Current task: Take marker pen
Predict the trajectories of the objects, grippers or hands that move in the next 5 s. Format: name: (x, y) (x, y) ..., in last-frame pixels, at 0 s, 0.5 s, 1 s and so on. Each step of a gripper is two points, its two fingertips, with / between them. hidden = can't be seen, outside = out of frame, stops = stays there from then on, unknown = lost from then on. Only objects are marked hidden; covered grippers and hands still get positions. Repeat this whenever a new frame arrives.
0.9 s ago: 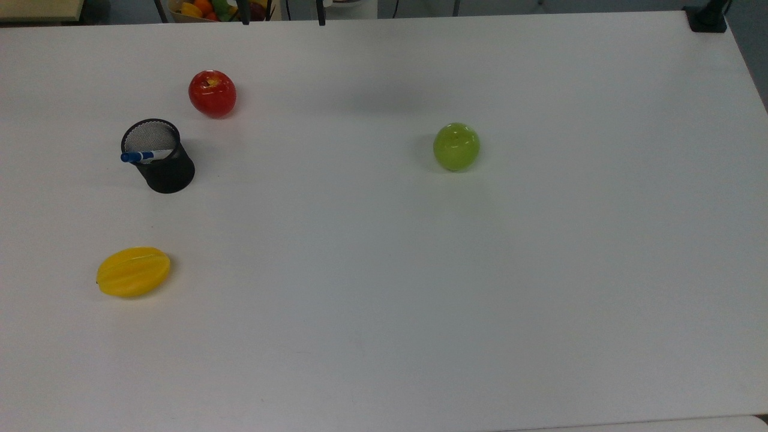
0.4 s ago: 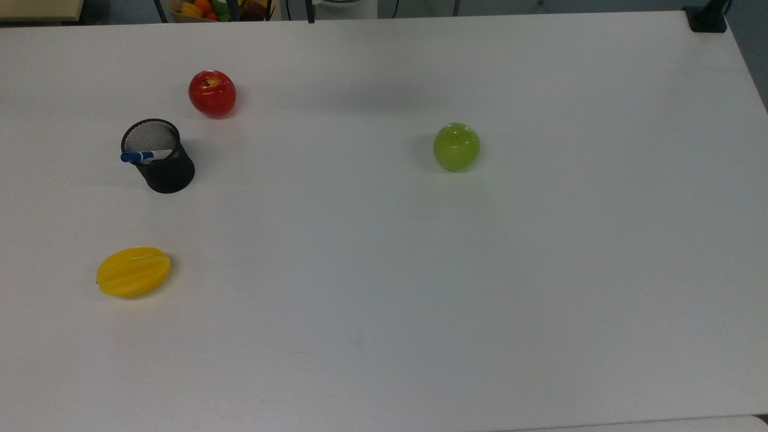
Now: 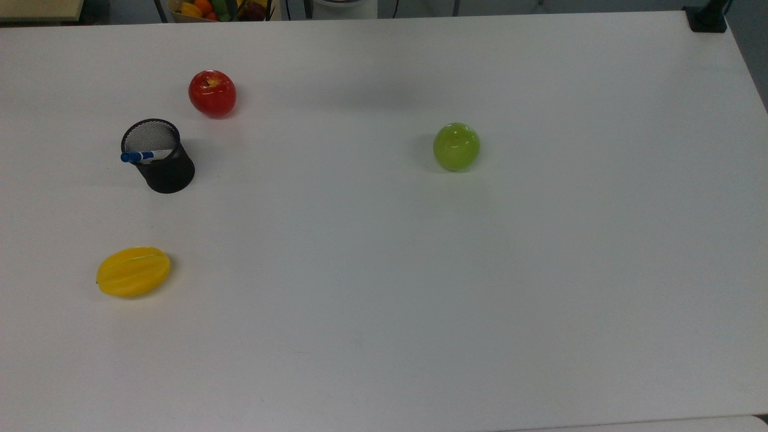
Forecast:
blue and white marker pen: (152, 156) (152, 156) (152, 156) (152, 156) (152, 156) (152, 156) (152, 156) (152, 155) (128, 135) (177, 105) (270, 100)
gripper: (237, 13)/(306, 15) (221, 5)/(291, 8) (167, 24)/(235, 33) (107, 78)/(165, 95) (86, 121)/(129, 138) (88, 140)/(129, 158) (102, 150)/(138, 166) (123, 164)/(132, 168) (105, 150)/(115, 154) (118, 89)/(129, 94) (268, 107)/(280, 109)

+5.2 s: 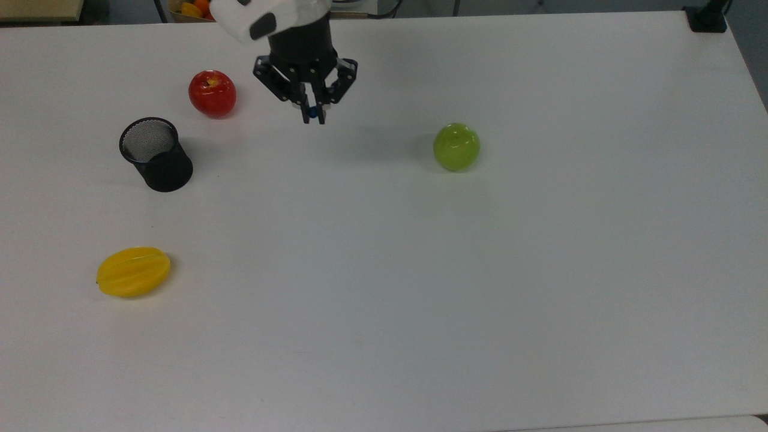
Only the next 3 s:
blue and white marker pen: (317, 108) (370, 132) (381, 156) (392, 175) (384, 175) stops
gripper: (308, 120)/(319, 121) (369, 153)/(379, 152) (378, 181)/(388, 181) (372, 187)/(406, 184) (349, 154)/(406, 150) (294, 35)/(359, 36) outside

